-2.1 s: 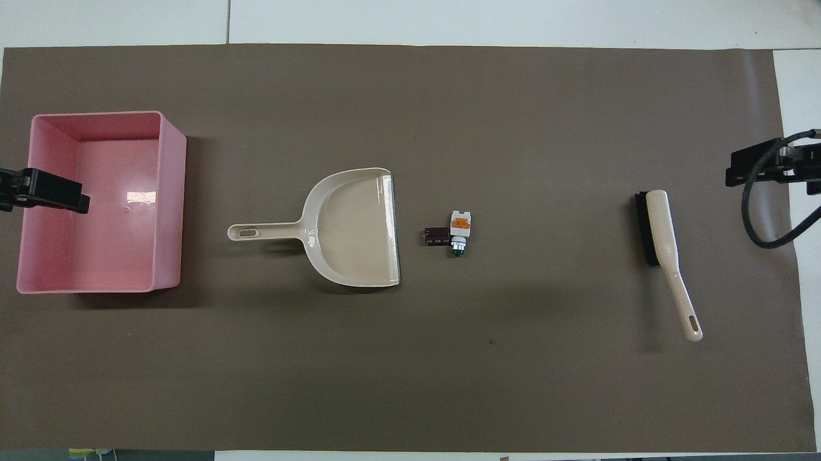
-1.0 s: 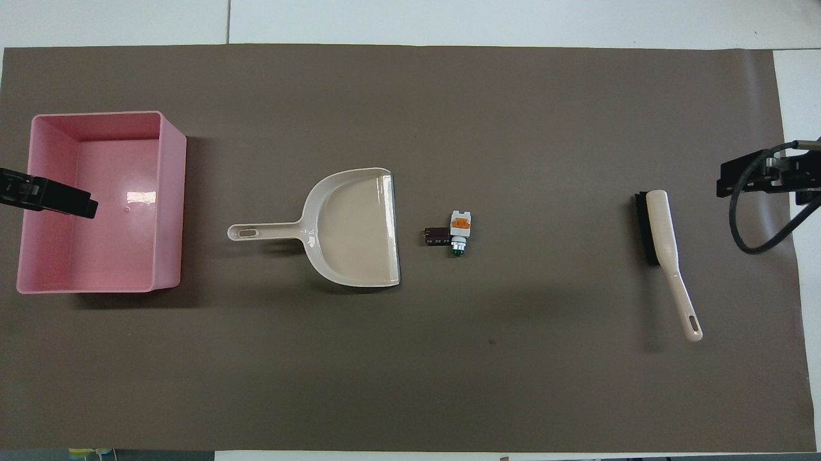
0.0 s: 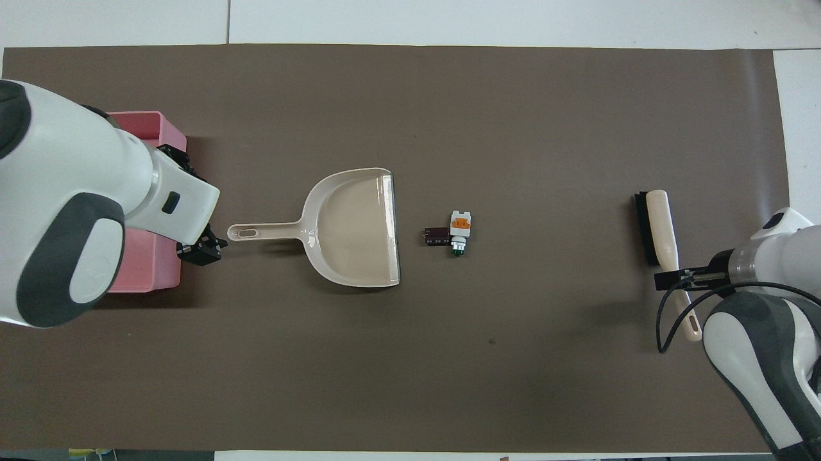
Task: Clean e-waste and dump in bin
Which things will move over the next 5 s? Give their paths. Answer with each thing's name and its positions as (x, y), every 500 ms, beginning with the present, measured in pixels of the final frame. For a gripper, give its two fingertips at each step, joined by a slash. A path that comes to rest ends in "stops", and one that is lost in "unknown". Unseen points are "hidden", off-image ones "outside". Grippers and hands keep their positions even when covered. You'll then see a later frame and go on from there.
beige dustpan: (336, 228) (336, 228) (336, 228) (336, 228) (336, 228) (337, 223) (334, 230) (349, 241) (352, 245) stops
beige hand brush with black bristles: (666, 256) (666, 256) (666, 256) (667, 257) (672, 241) (604, 227) (551, 240) (517, 252) (476, 265) (417, 283) (399, 282)
robot's left gripper: (215, 240)/(197, 185) (276, 247)/(265, 199) (284, 248)/(274, 202) (289, 254)/(279, 209) (291, 250)/(283, 214) (291, 240)/(287, 224) (282, 242)/(279, 225) (303, 253)/(301, 236) (303, 256)/(301, 239) (297, 261)/(295, 244) (297, 261)/(295, 244)
robot's right gripper: (714, 277)/(662, 280) (708, 293)/(661, 297) (705, 297)/(660, 300) (686, 300)/(673, 301) (693, 287)/(679, 288) (621, 274)/(607, 276) (568, 285)/(554, 286) (539, 299)/(526, 301) (498, 309)/(485, 312) (436, 333)/(424, 336) (413, 327)/(401, 329)

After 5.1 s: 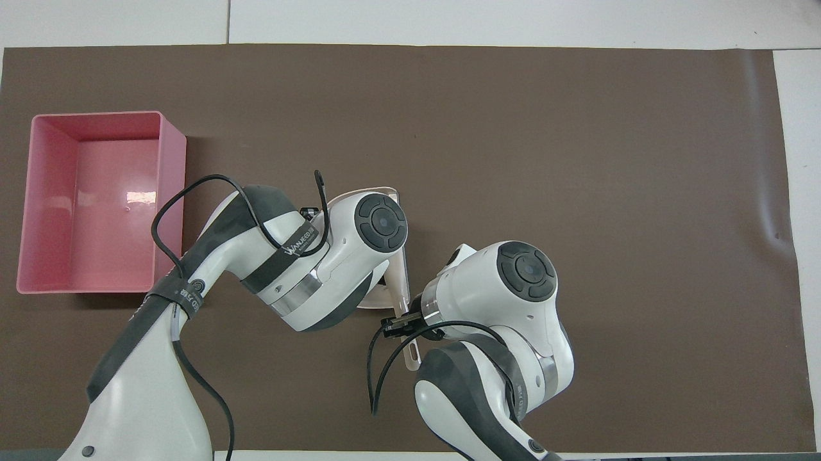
beige dustpan: (348, 248) (348, 247) (346, 240) (335, 228) (229, 196) (77, 192) (33, 202) (31, 209) (52, 223) (54, 230) (58, 211)
beige hand brush with black bristles: (398, 282) (459, 265) (587, 221) (670, 222) (673, 240) (672, 255) (676, 260) stops
white and orange push-button switch: hidden (382, 248) (382, 241) (372, 230) (265, 199) (113, 196) (57, 208) (60, 215) (93, 223) (150, 196) (155, 193)
black cylindrical capacitor: hidden (367, 289) (367, 281) (357, 272) (252, 252) (103, 251) (46, 259) (48, 252) (83, 257) (138, 266) (136, 286)
robot's left gripper: (297, 261)/(295, 244) (300, 254)/(299, 237) (300, 246)/(300, 230) (288, 240)/(287, 223) (176, 213)/(174, 193) (14, 203)/(13, 181) outside outside outside outside outside
robot's right gripper: (413, 327)/(401, 330) (477, 321)/(463, 323) (598, 280)/(583, 281) (691, 273)/(675, 275) (697, 286)/(683, 288) (695, 302)/(681, 303) (697, 304)/(683, 305) (715, 294)/(676, 296) (752, 226)/(693, 232) (813, 195)/(737, 189) outside/(764, 191)

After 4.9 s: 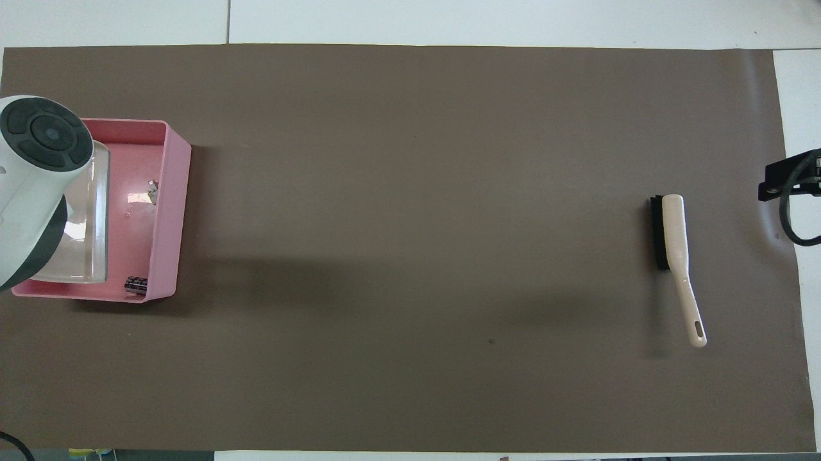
beige dustpan: (39, 210) (145, 218) (287, 242) (340, 252) (374, 257) (384, 257) (383, 253) stops
robot's left gripper: outside (68, 220)/(71, 199) (228, 243)/(230, 225) (300, 256)/(300, 238) (334, 259)/(335, 242) (339, 260)/(341, 243) (336, 254)/(337, 234) (322, 270)/(321, 222) (268, 262)/(232, 221) (189, 227)/(132, 213) (85, 190)/(15, 186)

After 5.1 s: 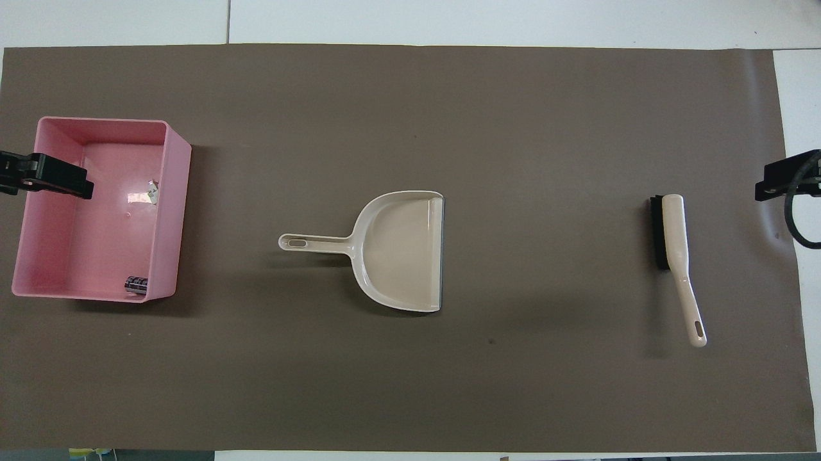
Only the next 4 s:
robot's left gripper: (78, 190)/(7, 186) (68, 202)/outside (82, 209)/(13, 211) (77, 201)/(6, 203) stops

